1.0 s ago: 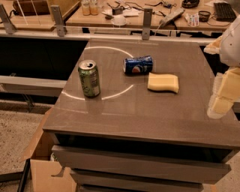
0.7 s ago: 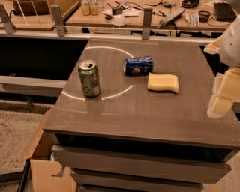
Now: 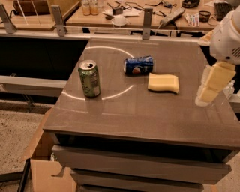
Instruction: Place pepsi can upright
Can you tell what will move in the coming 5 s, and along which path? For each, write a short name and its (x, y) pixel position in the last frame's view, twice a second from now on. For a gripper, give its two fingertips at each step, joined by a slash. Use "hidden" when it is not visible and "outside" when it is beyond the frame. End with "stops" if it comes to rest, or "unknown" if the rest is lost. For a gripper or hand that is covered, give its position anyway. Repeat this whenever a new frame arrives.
blue Pepsi can: (138, 65) (138, 65) (138, 65) (138, 65) (138, 65) (138, 65) (138, 65) (139, 63) (139, 56) (142, 48) (144, 44)
robot gripper with yellow fingers: (201, 103)/(204, 81) (184, 88)/(186, 70) (167, 76)/(168, 61) (152, 72)/(152, 58) (140, 74)/(140, 59) (133, 76)/(133, 61) (131, 77)/(131, 61) (130, 74)/(131, 58) (130, 65)/(132, 49) (131, 53)/(134, 39) (134, 44)/(138, 33)

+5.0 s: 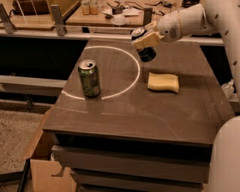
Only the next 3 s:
blue Pepsi can: (144, 44) (145, 48) (145, 54) (143, 58) (142, 60) stops
robot gripper with yellow fingers: (134, 44)/(138, 33) (135, 46)/(140, 35) (135, 51)/(140, 40) (135, 53)/(140, 44) (134, 54)/(140, 45) (135, 57)/(140, 46) (138, 62)/(143, 45)

